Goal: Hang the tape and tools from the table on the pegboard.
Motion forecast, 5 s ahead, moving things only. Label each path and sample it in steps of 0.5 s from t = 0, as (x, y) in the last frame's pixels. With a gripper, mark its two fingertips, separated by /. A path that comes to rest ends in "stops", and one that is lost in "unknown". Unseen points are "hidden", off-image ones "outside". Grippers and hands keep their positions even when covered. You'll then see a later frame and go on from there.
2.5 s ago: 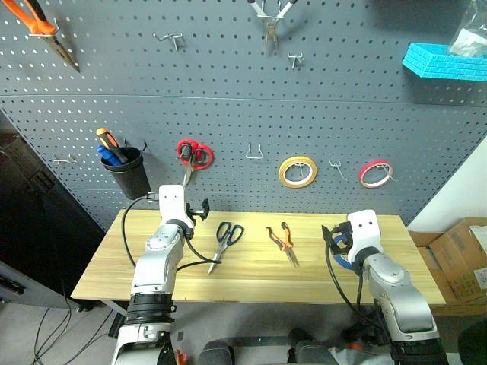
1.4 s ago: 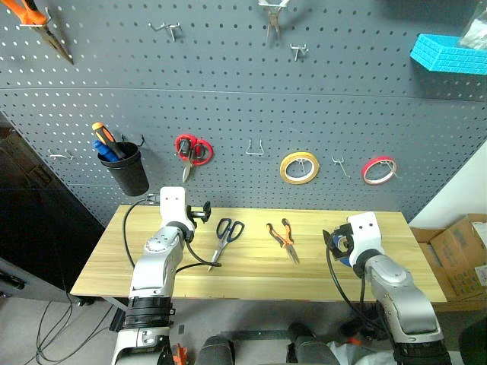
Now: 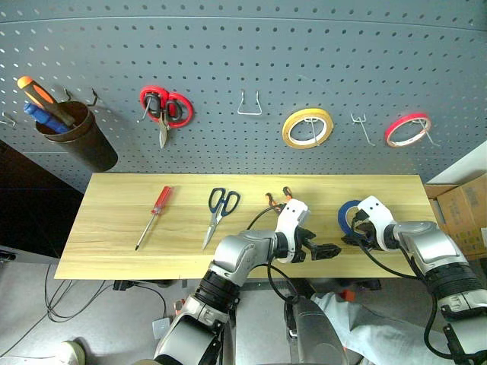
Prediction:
blue tape roll: (358, 219) (363, 221) (378, 223) (390, 168) (382, 152) (364, 160) (358, 156) (352, 148) (351, 152) (352, 146) (356, 142)
blue-handled scissors: (220, 212) (222, 212) (219, 214) (220, 219) (221, 221) (221, 222) (221, 221) (220, 222) (225, 220) (226, 216) (225, 212)
red-handled screwdriver: (154, 215) (157, 215) (156, 218) (157, 221) (159, 223) (160, 224) (161, 224) (160, 225) (165, 220) (165, 215) (163, 212)
left gripper: (314, 235)/(341, 249) (313, 234)/(340, 248) (299, 207)/(323, 222) (286, 184)/(308, 193) (282, 178)/(304, 185) (281, 176)/(304, 184) (282, 174)/(305, 182) (273, 191)/(297, 196) (250, 227)/(275, 232) (241, 236)/(266, 238) (240, 224)/(264, 223)
right gripper: (342, 238)/(365, 225) (354, 237)/(365, 229) (362, 239)/(369, 235) (366, 185)/(373, 181) (356, 168)/(363, 163) (343, 177)/(350, 172) (337, 175)/(352, 166) (327, 220)/(359, 213) (298, 230)/(326, 220) (290, 230)/(314, 220) (282, 226)/(306, 217)

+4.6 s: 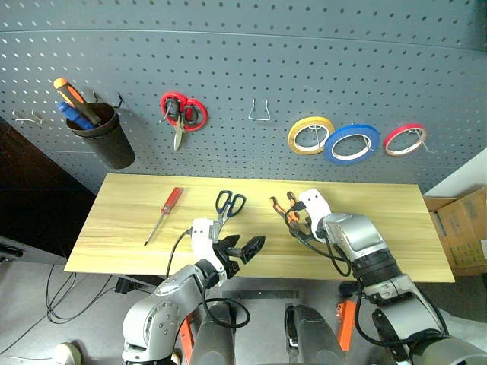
blue tape roll: (352, 144) (357, 141) (364, 142) (366, 141) (364, 145) (360, 149) (362, 154) (362, 155) (362, 157) (361, 155) (356, 153)
orange and black pliers: (289, 216) (288, 214) (288, 214) (291, 211) (278, 164) (259, 95) (268, 72) (277, 106) (272, 115) (264, 118) (259, 118)
left gripper: (240, 236)/(266, 237) (240, 221)/(263, 219) (240, 221)/(263, 217) (244, 219)/(266, 215) (237, 190)/(260, 185) (230, 152)/(253, 145) (229, 137)/(253, 128) (229, 145)/(253, 137) (226, 153)/(251, 147) (219, 174)/(245, 171) (211, 202)/(238, 202)
right gripper: (290, 230)/(314, 221) (280, 225)/(304, 217) (279, 221)/(297, 214) (288, 217)/(297, 214) (276, 180)/(286, 176) (258, 120)/(269, 116) (263, 95)/(273, 92) (268, 126)/(283, 124) (269, 147)/(302, 140) (271, 175)/(301, 161) (270, 206)/(290, 182)

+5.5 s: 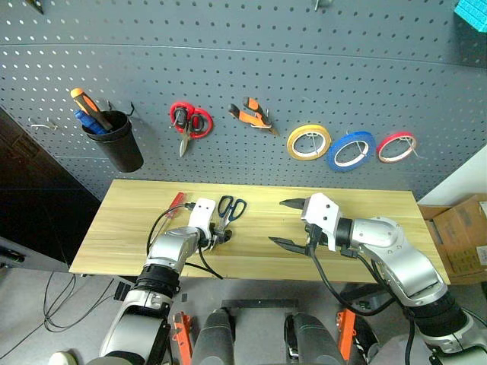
blue tape roll: (351, 151) (355, 149) (350, 148) (355, 154) (358, 160) (355, 163) (353, 167) (351, 166) (350, 165) (351, 160) (351, 153)
orange and black pliers: (254, 117) (253, 116) (250, 114) (260, 118) (262, 123) (262, 128) (263, 131) (262, 131) (261, 131) (259, 127) (255, 120)
blue-handled scissors: (227, 219) (231, 218) (228, 214) (189, 177) (186, 161) (190, 154) (195, 149) (198, 148) (201, 151) (199, 144) (193, 136)
red-handled screwdriver: (167, 218) (167, 217) (163, 217) hidden (174, 220) (176, 222) (178, 224) (178, 224) hidden hidden (171, 218)
left gripper: (203, 230)/(231, 233) (218, 232)/(228, 233) (218, 230)/(224, 230) (179, 198)/(183, 199) (175, 189)/(180, 190) (180, 182)/(186, 183) (186, 176)/(191, 177) (187, 173)/(198, 174) (177, 167)/(212, 169) (152, 188)/(191, 190) (135, 205)/(175, 207)
right gripper: (268, 237)/(279, 203) (269, 233)/(281, 199) (265, 223)/(279, 191) (251, 184)/(273, 161) (252, 174)/(272, 152) (252, 169)/(273, 147) (253, 165)/(274, 144) (254, 164)/(276, 143) (254, 166)/(277, 144) (243, 195)/(263, 170) (233, 218)/(252, 190)

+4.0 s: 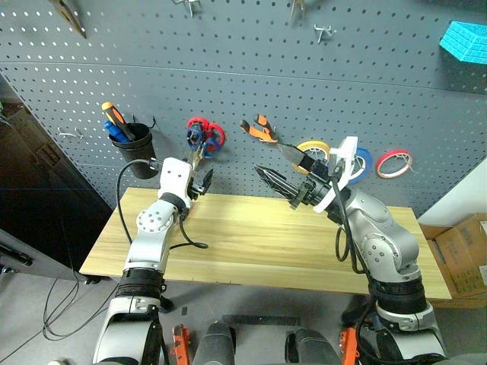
blue tape roll: (350, 165) (351, 160) (351, 153) (348, 137) (345, 130) (350, 136) (354, 151) (358, 168) (352, 167) (349, 167) (341, 168)
orange and black pliers: (261, 131) (259, 127) (255, 120) (241, 103) (235, 95) (241, 100) (254, 113) (266, 128) (264, 131) (260, 132) (254, 137)
blue-handled scissors: (201, 151) (199, 144) (193, 136) (171, 125) (162, 121) (168, 124) (185, 133) (207, 141) (204, 144) (201, 146) (196, 150)
red-handled screwdriver: hidden hidden (171, 218) (162, 215) (165, 216) (168, 202) (148, 137) (107, 30) (128, 95) (138, 124) (137, 134)
left gripper: (177, 167)/(212, 169) (152, 188)/(191, 190) (135, 205)/(175, 207) (145, 202)/(181, 206) (169, 202)/(183, 205) (170, 190)/(179, 192) (146, 130)/(155, 130) (104, 27)/(114, 26) (125, 84)/(135, 83) (121, 107)/(150, 104) (153, 138)/(196, 136)
right gripper: (254, 166)/(277, 144) (243, 195)/(263, 170) (233, 218)/(252, 190) (232, 213)/(252, 185) (231, 209)/(253, 182) (229, 202)/(252, 175) (225, 177)/(250, 152) (215, 125)/(241, 104) (229, 130)/(254, 111) (235, 136)/(260, 116) (263, 162)/(293, 145)

